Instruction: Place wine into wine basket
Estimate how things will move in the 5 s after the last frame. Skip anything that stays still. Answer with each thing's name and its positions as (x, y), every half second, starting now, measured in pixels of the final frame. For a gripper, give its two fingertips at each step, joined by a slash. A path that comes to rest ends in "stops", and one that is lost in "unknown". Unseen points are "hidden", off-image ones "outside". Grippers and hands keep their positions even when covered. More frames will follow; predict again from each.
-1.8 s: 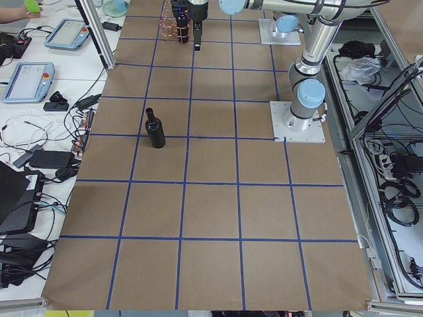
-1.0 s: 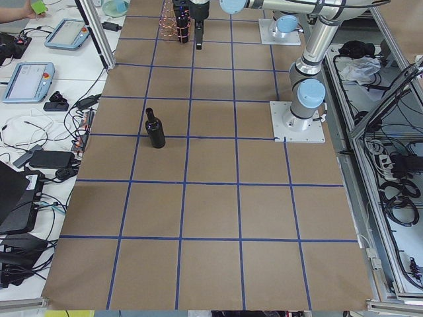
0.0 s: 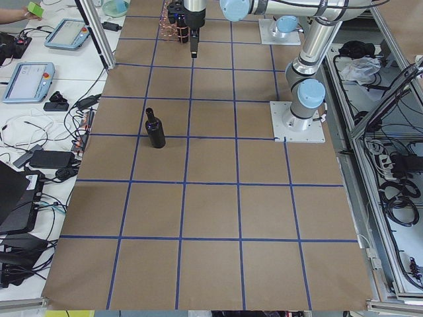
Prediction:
dark wine bottle: (155, 130) (155, 130) (155, 130) (155, 130) (155, 130) (155, 130) (155, 130) (155, 130) (156, 129) (157, 125) (166, 95)
robot's left gripper: (195, 56)/(196, 42) (183, 85)/(186, 69) (159, 105)/(163, 88) (150, 118)/(155, 102) (148, 121)/(152, 106) (150, 123)/(154, 109) (152, 122)/(154, 114) (149, 121)/(151, 112) (152, 120)/(153, 114) (154, 112)/(156, 106) (160, 84)/(160, 79)

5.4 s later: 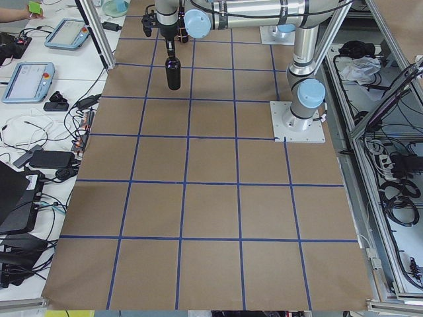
dark wine bottle: (172, 71) (186, 61) (197, 55) (201, 56) (204, 57) (206, 58) stops
robot's left gripper: (171, 59)/(171, 54) (187, 46)/(186, 41) (197, 42)/(196, 37) (202, 45)/(201, 40) (205, 45)/(204, 40) (205, 46)/(204, 41) (205, 47)/(205, 42) (206, 46)/(203, 35) (192, 40)/(190, 26) (185, 48)/(184, 34) (190, 54)/(190, 41)

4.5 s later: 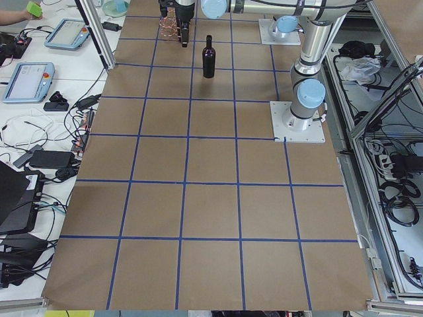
dark wine bottle: (209, 59) (209, 59) (209, 59) (209, 59) (209, 59) (209, 59) (209, 59) (208, 49) (208, 38) (208, 31) hidden
robot's left gripper: (184, 48)/(184, 34) (190, 53)/(189, 40) (192, 53)/(191, 39) (193, 53)/(194, 39) (198, 56)/(198, 42) (198, 59)/(198, 45) (199, 60)/(198, 46) (199, 60)/(198, 46) (200, 59)/(199, 46) (200, 56)/(199, 42) (201, 48)/(201, 34)
robot's right gripper: outside outside (198, 10)/(203, 1) (206, 31)/(211, 21) (208, 46)/(212, 35) (209, 47)/(212, 37) (209, 45)/(210, 39) (208, 42)/(210, 38) (207, 20)/(207, 17) outside outside

